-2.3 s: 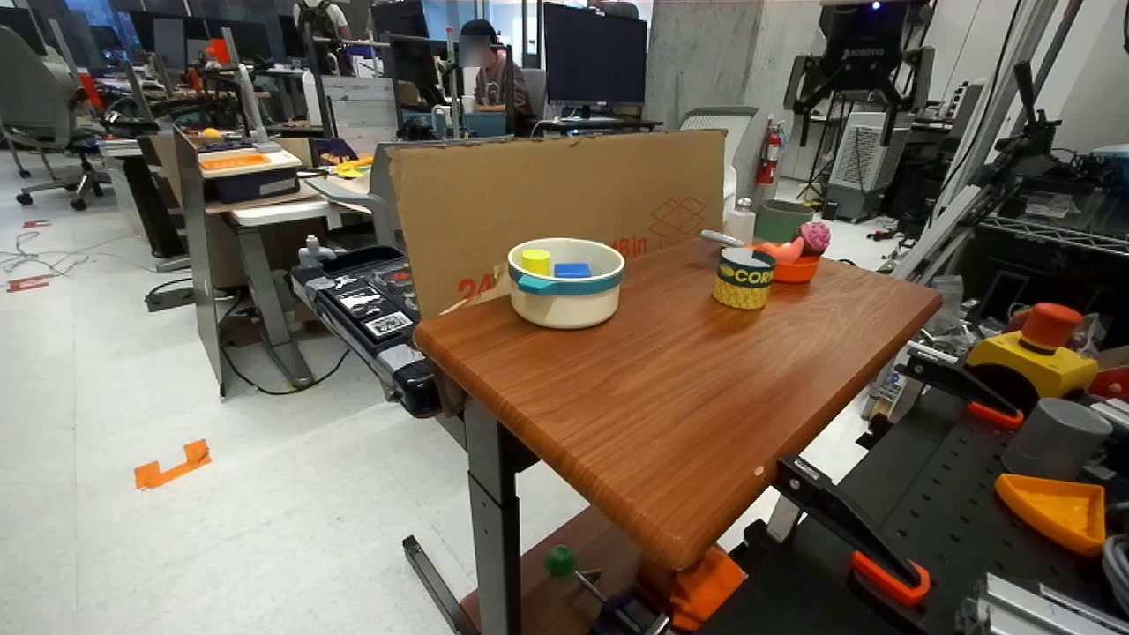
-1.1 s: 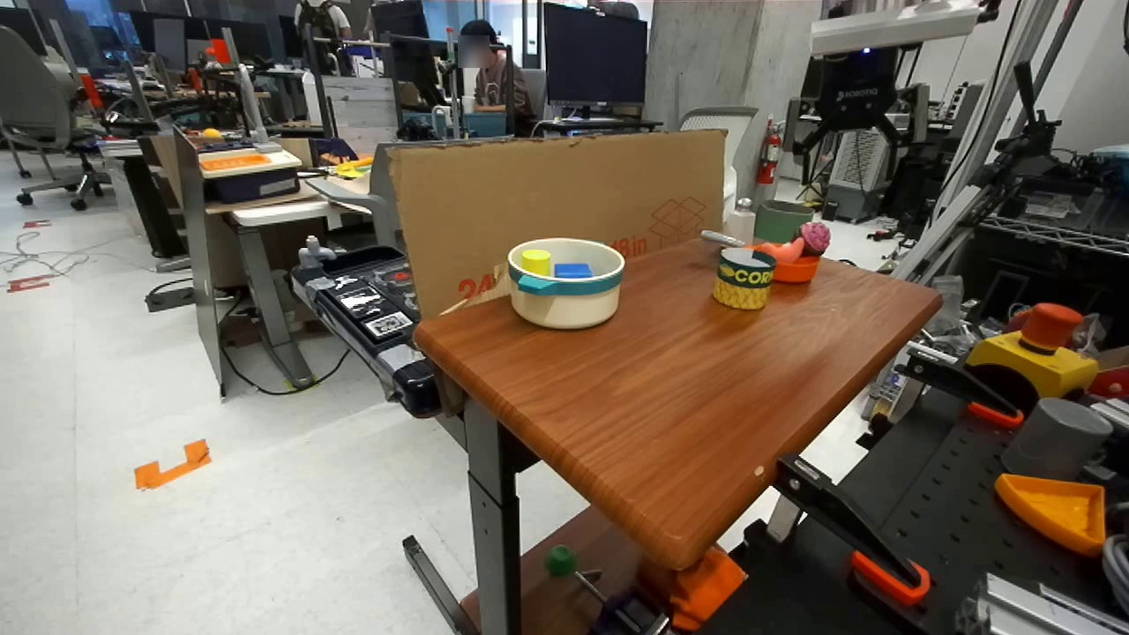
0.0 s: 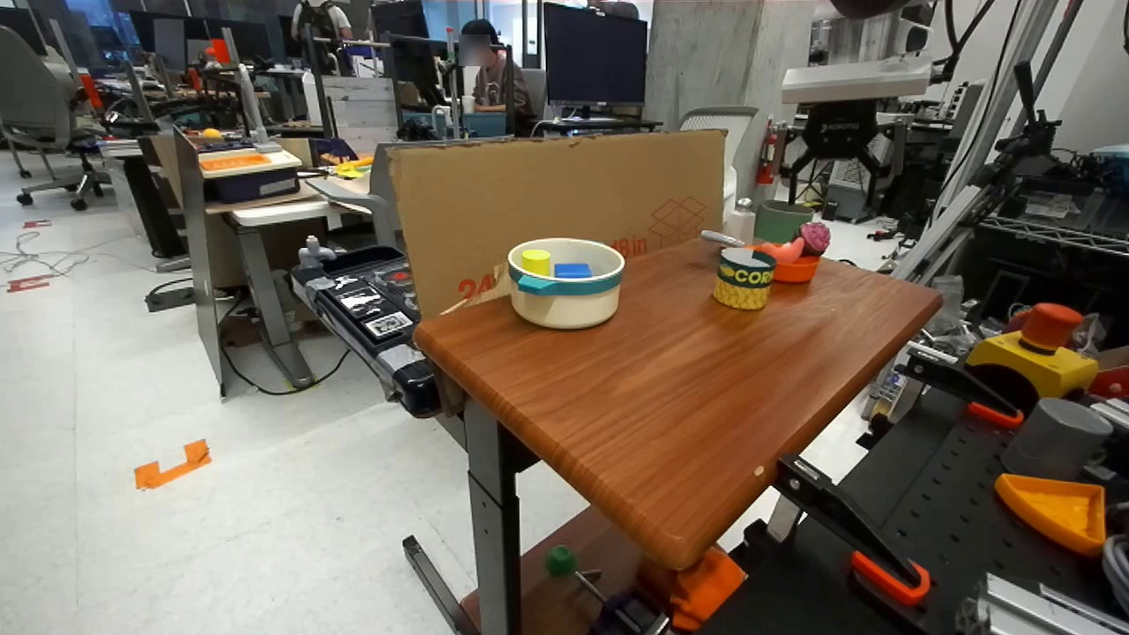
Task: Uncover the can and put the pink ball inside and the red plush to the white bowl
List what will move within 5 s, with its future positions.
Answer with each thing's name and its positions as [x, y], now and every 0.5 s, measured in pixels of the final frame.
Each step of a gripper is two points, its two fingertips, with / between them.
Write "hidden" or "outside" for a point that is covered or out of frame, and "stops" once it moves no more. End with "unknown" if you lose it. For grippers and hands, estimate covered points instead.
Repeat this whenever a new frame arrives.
pink ball: [813, 238] [813, 238] [813, 238] [813, 238] [813, 238] [828, 243] [831, 242] [825, 219] [814, 207] [802, 199] [790, 190]
gripper: [866, 205]/[795, 204] [861, 209]/[791, 208] [858, 211]/[787, 211] [860, 220]/[790, 221] [864, 230]/[793, 233] [848, 237]/[810, 238] [849, 235]/[812, 237] [842, 215]/[805, 217] [826, 188]/[789, 190] [808, 187]/[770, 190] [794, 185]/[757, 187]

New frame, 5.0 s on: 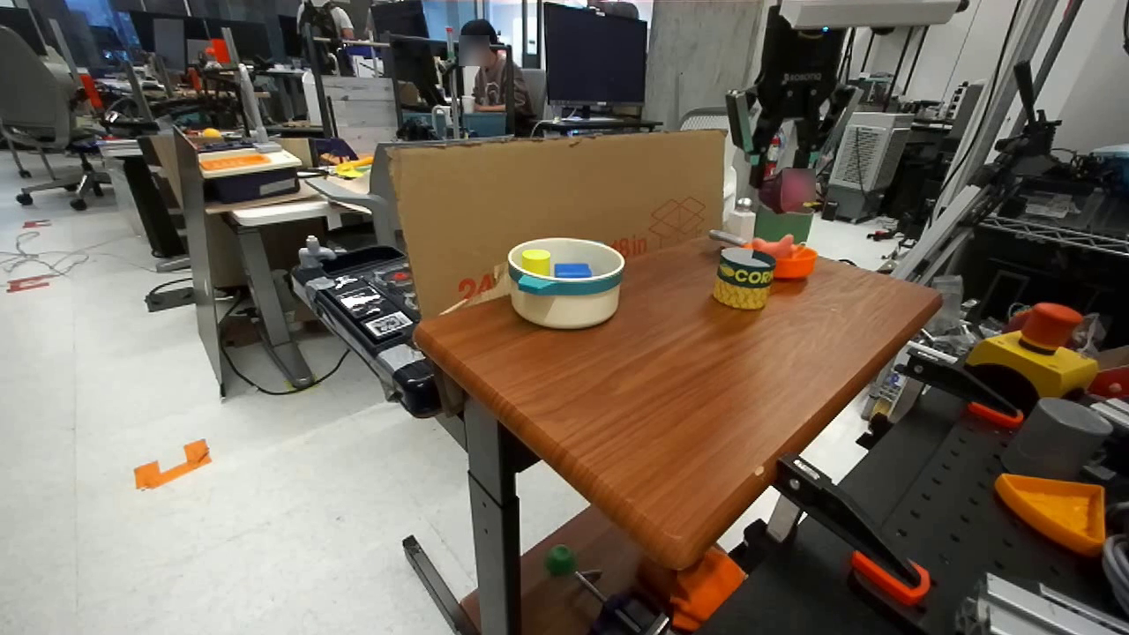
pink ball: [790, 190] [767, 235] [756, 268] stops
gripper: [794, 185]/[757, 187] [775, 190]/[739, 190] [788, 185]/[725, 187] [796, 179]/[728, 181] [824, 169]/[757, 169] [818, 169]/[752, 170] [829, 185]/[764, 190] [837, 211]/[773, 219] [830, 221]/[767, 230] [814, 231]/[764, 238] [792, 245]/[777, 247]

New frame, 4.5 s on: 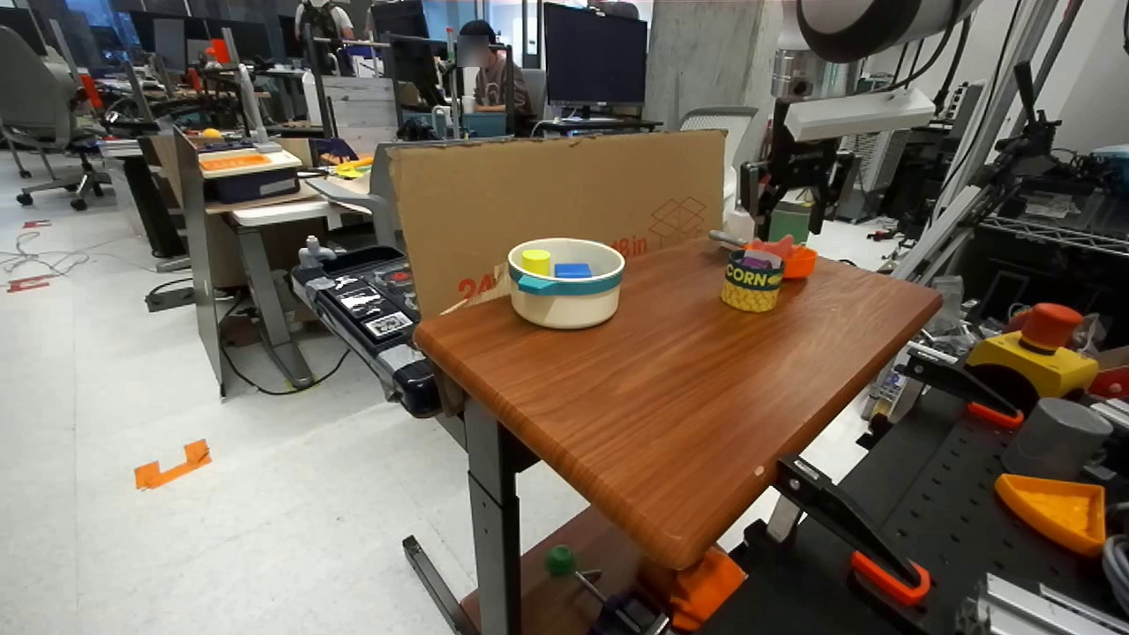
red plush toy: [771, 249] [774, 250] [767, 240] [756, 221] [747, 196] [741, 193] [739, 186] [745, 184] [754, 189] [756, 193] [718, 178]
gripper: [813, 232]/[764, 239] [790, 245]/[778, 247] [779, 242]/[779, 242] [759, 211]/[759, 211] [753, 185]/[753, 185] [741, 181]/[740, 181] [749, 175]/[749, 175] [742, 166]/[741, 166] [756, 166]/[756, 166] [762, 178]/[761, 178] [715, 163]/[715, 163]

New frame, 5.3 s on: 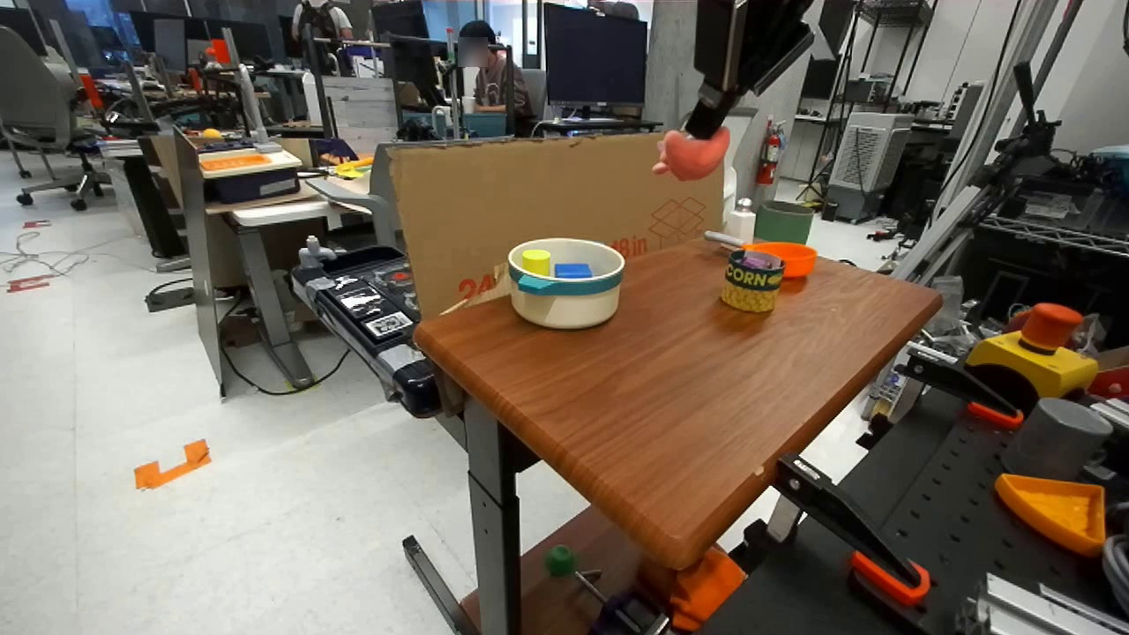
red plush toy: [693, 153] [692, 159] [690, 173] [723, 183] [725, 178] [747, 193] [764, 205] [762, 205] [755, 205] [752, 206] [745, 203]
gripper: [698, 138]/[697, 138] [694, 141]/[694, 141] [693, 159]/[692, 159] [727, 169]/[727, 169] [728, 164]/[727, 164] [749, 177]/[748, 177] [764, 189]/[764, 189] [763, 187]/[763, 187] [753, 192]/[753, 192] stops

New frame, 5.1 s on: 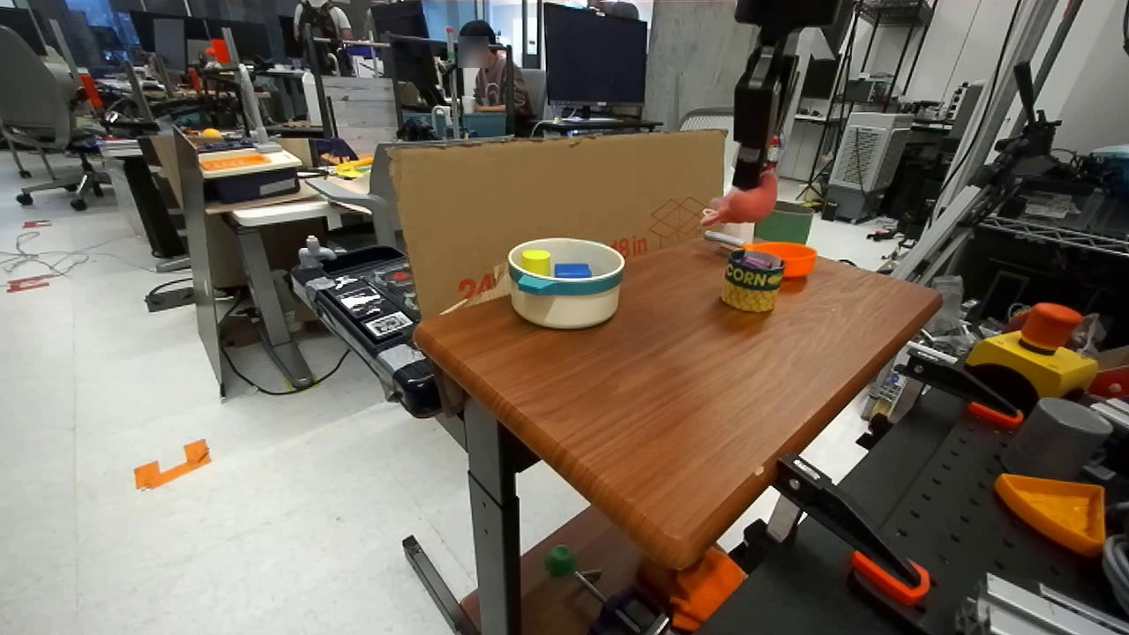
red plush toy: [744, 203] [703, 181] [662, 183] [639, 209] [619, 238] [604, 258] [594, 265] [583, 273] stops
gripper: [745, 187]/[745, 188] [703, 166]/[703, 167] [661, 168]/[660, 168] [638, 180]/[637, 180] [617, 186]/[617, 187] [629, 186]/[608, 192] [662, 163]/[612, 177] [734, 142]/[682, 159] [799, 144]/[748, 170] [818, 159]/[775, 181] [834, 179]/[798, 204]

